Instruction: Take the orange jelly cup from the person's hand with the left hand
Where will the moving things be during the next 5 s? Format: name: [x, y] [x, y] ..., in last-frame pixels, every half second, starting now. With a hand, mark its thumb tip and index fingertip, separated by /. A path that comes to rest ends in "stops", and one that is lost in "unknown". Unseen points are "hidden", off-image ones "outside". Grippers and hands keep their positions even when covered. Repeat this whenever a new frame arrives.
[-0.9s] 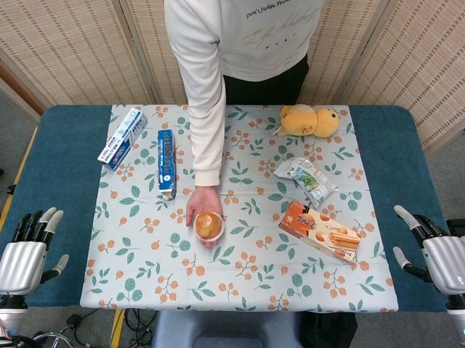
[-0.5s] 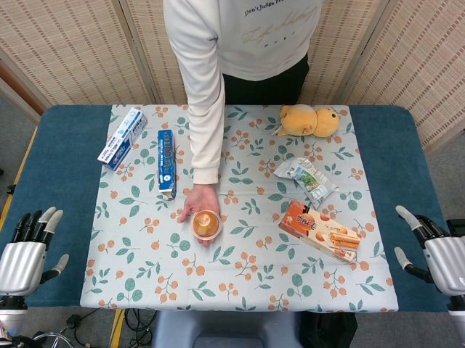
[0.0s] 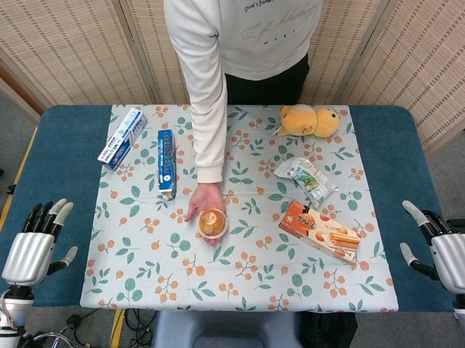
orange jelly cup: [212, 223] [212, 224] [211, 224] [212, 224] [210, 223] [205, 220] [185, 218] [156, 223] stops
left robot hand: [76, 248]/[71, 204] [127, 243]/[139, 203] [173, 238]/[196, 203] [198, 237]/[222, 212] [202, 238]/[221, 215] [199, 235]/[216, 210] [176, 233]/[194, 205] [148, 239]/[165, 211] [146, 240]/[163, 211] [129, 229]/[144, 187] [86, 228]/[81, 186]
right robot hand: [403, 244]/[405, 202] [404, 243]/[407, 201] [406, 243]/[409, 201] [409, 244]/[412, 202] [414, 246]/[418, 203] [413, 245]/[416, 202] [410, 243]/[413, 200] [406, 242]/[407, 199] [407, 242]/[410, 199] [409, 242]/[412, 200] [405, 243]/[407, 201]
person's hand: [186, 220]/[206, 240] [190, 222]/[206, 241] [195, 223]/[206, 241] [193, 221]/[206, 241] [189, 216]/[203, 241] [192, 217]/[203, 240] [195, 215]/[207, 240] [196, 215]/[207, 238] [194, 212]/[204, 233] [195, 212]/[205, 232] [192, 208]/[202, 230]

